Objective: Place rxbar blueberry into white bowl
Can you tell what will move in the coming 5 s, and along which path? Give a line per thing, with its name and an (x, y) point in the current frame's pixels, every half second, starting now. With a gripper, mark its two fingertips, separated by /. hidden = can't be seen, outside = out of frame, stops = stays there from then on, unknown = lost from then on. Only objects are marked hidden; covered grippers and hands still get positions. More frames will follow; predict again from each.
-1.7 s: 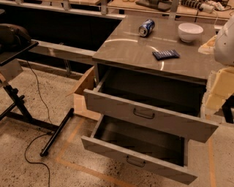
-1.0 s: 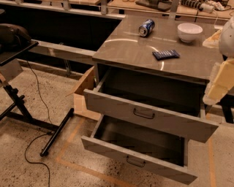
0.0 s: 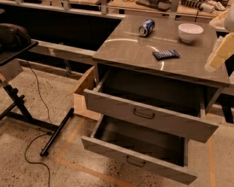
robot gripper with yellow fingers: (208, 69)/(211, 23) (205, 68)/(210, 22) (199, 65)/(208, 23) (190, 63)/(205, 25) (182, 60)/(202, 27) (175, 58)/(198, 30) (170, 59)/(192, 35) (165, 61)/(185, 40) (162, 61)/(181, 42) (163, 61)/(179, 46) (164, 61)/(180, 47)

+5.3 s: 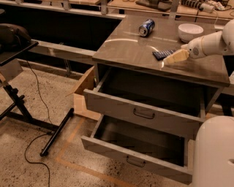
dark blue rxbar blueberry snack bar: (166, 55) (164, 55) (166, 52) (169, 47) (173, 42) (177, 28) (179, 14) (180, 12) (181, 12) (188, 7) (195, 5)
robot gripper with yellow fingers: (165, 62)/(182, 47) (166, 59)/(176, 50) (170, 53)/(176, 46) (176, 45)/(180, 40) (181, 37)/(183, 34) (186, 22)/(187, 19) (188, 8)/(190, 5) (189, 5)/(191, 2) (190, 5)/(191, 3) (196, 2)/(197, 1) (204, 2)/(205, 0)

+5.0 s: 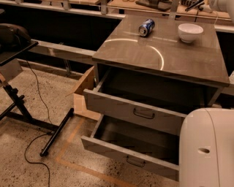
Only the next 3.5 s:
dark blue rxbar blueberry snack bar: (195, 5) (195, 10) (192, 15) (191, 18) (192, 21) (194, 24) (199, 31) (199, 31)
robot gripper with yellow fingers: (204, 2)/(205, 0) (203, 7)/(204, 5) (200, 12)/(201, 9) (198, 16)/(199, 13) (198, 18)/(199, 16) (194, 18)/(203, 17) (184, 16)/(212, 16) (197, 9)/(222, 10)

